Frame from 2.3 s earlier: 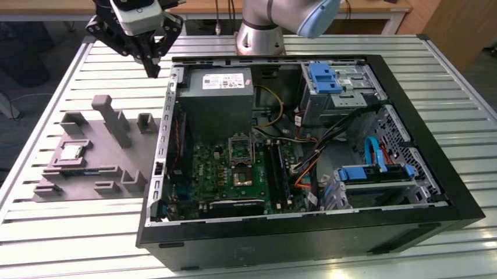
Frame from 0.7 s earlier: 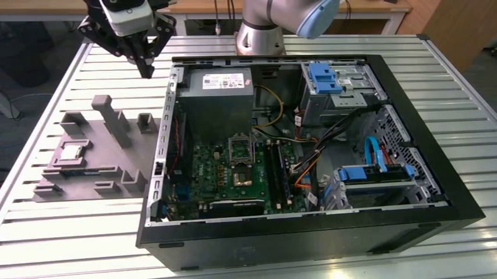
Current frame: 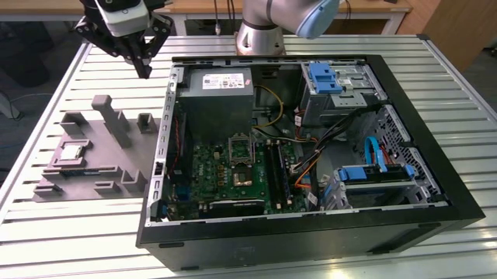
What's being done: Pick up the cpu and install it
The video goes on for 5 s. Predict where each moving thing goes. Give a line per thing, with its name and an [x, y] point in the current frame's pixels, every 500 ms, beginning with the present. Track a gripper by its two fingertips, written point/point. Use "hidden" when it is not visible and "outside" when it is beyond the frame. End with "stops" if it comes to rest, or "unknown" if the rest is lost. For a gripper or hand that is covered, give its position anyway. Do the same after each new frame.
gripper: [147, 77]/[147, 77] [145, 77]/[145, 77] [143, 77]/[143, 77] [142, 78]/[141, 78] [140, 78]/[139, 78] [138, 78]/[138, 78] [136, 78]/[136, 78] [134, 78]/[134, 78] [133, 79]/[132, 79] stops

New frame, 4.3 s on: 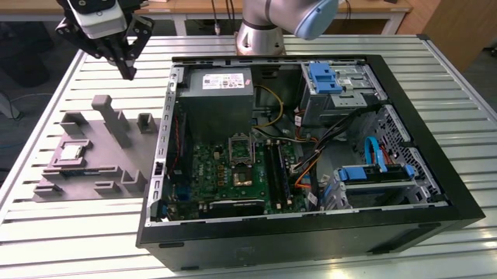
gripper: [132, 79]/[131, 79] [130, 79]/[129, 79] [128, 79]/[127, 79] [126, 79]/[125, 79] [124, 79]/[123, 79] [122, 80]/[122, 80] [120, 80]/[120, 80] [117, 80]/[116, 80] [115, 80]/[114, 80] stops

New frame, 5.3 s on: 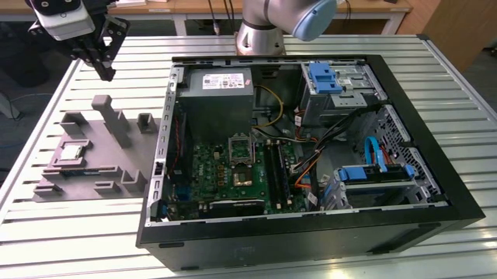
gripper: [111, 80]/[110, 80] [109, 80]/[109, 80] [108, 80]/[107, 80] [106, 80]/[106, 80] [105, 80]/[105, 80] [104, 80]/[104, 80] [103, 81]/[103, 81] stops

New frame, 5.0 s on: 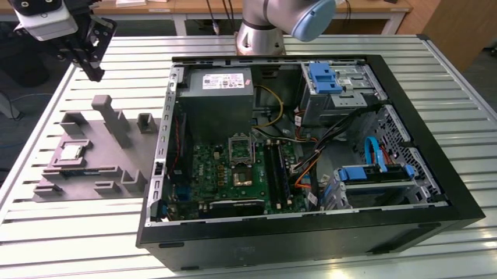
gripper: [99, 81]/[99, 81] [98, 81]/[98, 81] [96, 81]/[96, 81] [94, 81]/[94, 81] [93, 81]/[92, 81] [91, 82]/[91, 82] [89, 82]/[88, 82] [86, 82]/[85, 82] [83, 82]/[83, 82] [81, 82]/[80, 82] [79, 83]/[78, 83]

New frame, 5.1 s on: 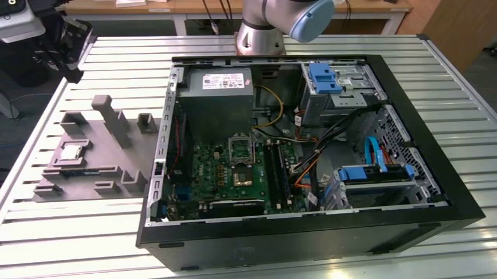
gripper: [78, 83]/[78, 83] [76, 83]/[76, 83] [75, 83]/[75, 83] [73, 83]/[73, 83] [71, 83]/[71, 83] [69, 84]/[69, 84] [67, 84]/[67, 84] [65, 84]/[65, 84] [63, 84]/[63, 84] [61, 84]/[61, 84] [59, 84]/[59, 84]

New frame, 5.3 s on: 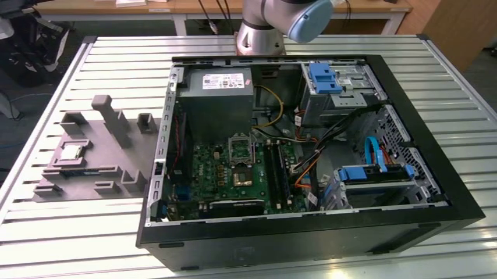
gripper: [58, 85]/[58, 85] [55, 85]/[55, 85] [53, 85]/[53, 85] [51, 85]/[51, 85] [51, 85]/[51, 85] [49, 85]/[49, 85] [47, 85]/[47, 85] [45, 86]/[45, 86] [44, 86]/[43, 86] stops

